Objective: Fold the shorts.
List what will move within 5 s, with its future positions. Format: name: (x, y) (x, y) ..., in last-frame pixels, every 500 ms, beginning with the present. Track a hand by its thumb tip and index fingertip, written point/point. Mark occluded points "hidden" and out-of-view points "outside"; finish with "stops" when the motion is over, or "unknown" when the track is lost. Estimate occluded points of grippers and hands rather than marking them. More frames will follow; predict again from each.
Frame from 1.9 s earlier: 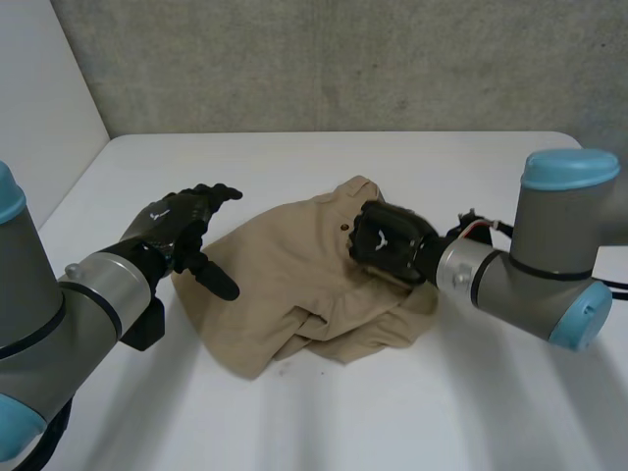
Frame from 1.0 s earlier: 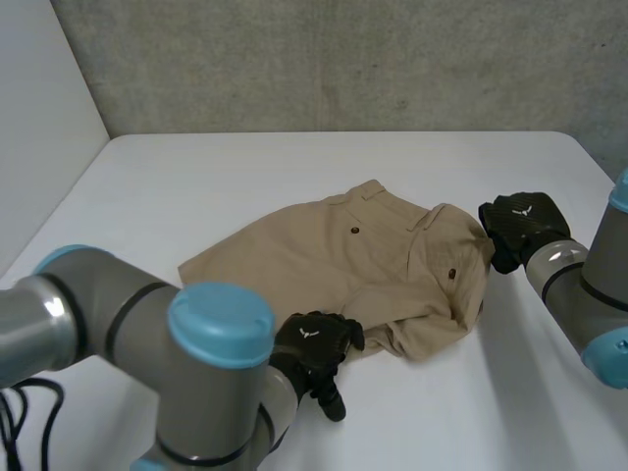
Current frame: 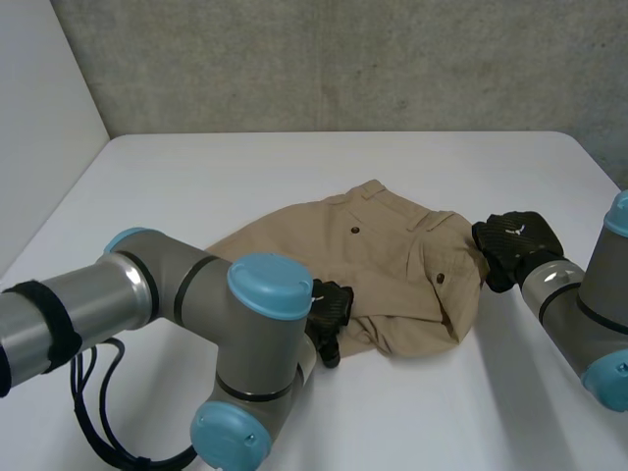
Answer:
khaki shorts: (341, 275) (342, 279) (343, 283) (337, 262) (329, 235) (329, 261) (329, 286) stops
left black-gloved robot hand: (333, 363)/(345, 322) (277, 315)/(287, 285) (222, 268)/(228, 249) (193, 210)/(198, 190) (171, 149)/(176, 126) (158, 113)/(162, 88) (146, 77)/(149, 51) (203, 166)/(205, 153) (217, 153)/(210, 67) (260, 310)/(279, 219) (290, 402)/(306, 352)
right black-gloved robot hand: (491, 282)/(479, 249) (509, 287)/(494, 257) (527, 292)/(508, 264) (523, 239)/(505, 211) (513, 171)/(498, 142) (515, 165)/(498, 135) (517, 160)/(499, 128) (437, 180)/(429, 155) (442, 165)/(426, 92) (477, 279)/(449, 195) (481, 346)/(456, 283)

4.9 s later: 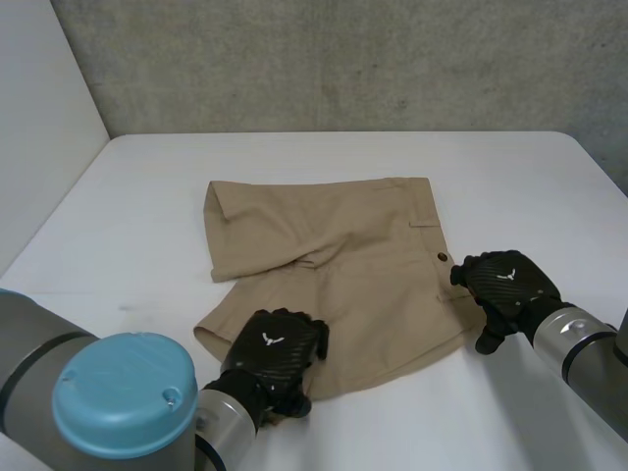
khaki shorts: (333, 285) (325, 288) stops
left black-gloved robot hand: (305, 407)/(322, 356) (228, 379)/(242, 334) (191, 385)/(210, 325) (209, 419)/(235, 344) (214, 411)/(229, 365) (211, 394)/(217, 372) (203, 411)/(214, 376) (197, 424)/(212, 377) (195, 418)/(210, 369) (195, 408)/(206, 371) (190, 392)/(198, 364)
right black-gloved robot hand: (482, 348)/(455, 279) (476, 338)/(457, 301) (474, 333)/(460, 315) (476, 336)/(462, 318) (476, 339)/(462, 320) (476, 339)/(462, 320) (475, 347)/(461, 328) (474, 354)/(460, 335) stops

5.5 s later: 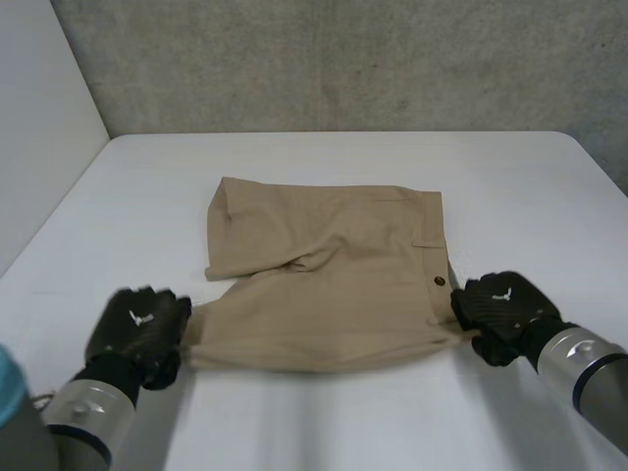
khaki shorts: (323, 281) (311, 310) (302, 325) (297, 316) (303, 308) (328, 301) (353, 293) (368, 288) (370, 287) (371, 286) (376, 286)
left black-gloved robot hand: (176, 365)/(184, 343) (175, 348)/(174, 329) (175, 315)/(169, 298) (175, 279)/(169, 265) (185, 271)/(180, 258) (207, 258)/(206, 246) (230, 246)/(232, 234) (242, 253)/(247, 237) (237, 290)/(245, 262) (233, 327)/(244, 287) (236, 341)/(252, 273)
right black-gloved robot hand: (477, 345)/(464, 327) (490, 372)/(462, 313) (468, 419)/(431, 340) (421, 442)/(391, 386) (425, 384)/(410, 358) (449, 332)/(435, 307) (473, 280)/(461, 257) (490, 261)/(478, 236) (497, 294)/(483, 258) (504, 327)/(489, 281) (519, 322)/(509, 291)

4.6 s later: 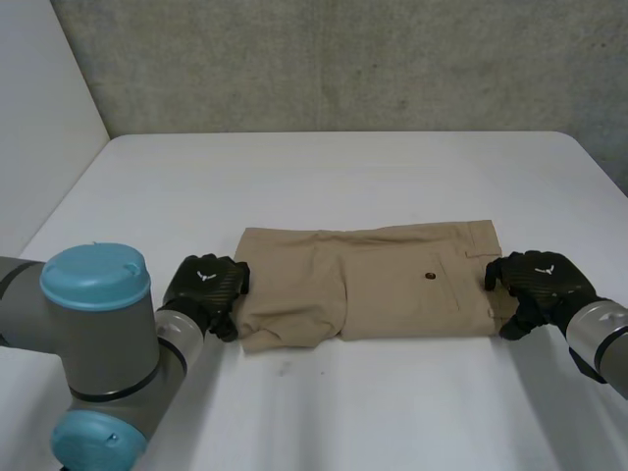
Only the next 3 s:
khaki shorts: (371, 286) (378, 286) (369, 295) (350, 308) (339, 316) (347, 318) (353, 320)
left black-gloved robot hand: (232, 335)/(243, 292) (237, 342)/(255, 269) (231, 328)/(248, 238) (217, 298)/(228, 204) (260, 288)/(271, 197) (296, 328)/(300, 247) (303, 356)/(301, 280)
right black-gloved robot hand: (505, 334)/(490, 286) (522, 320)/(513, 293) (474, 332)/(448, 299) (382, 362)/(324, 305) (359, 299)/(314, 211) (392, 309)/(363, 225) (404, 346)/(376, 272)

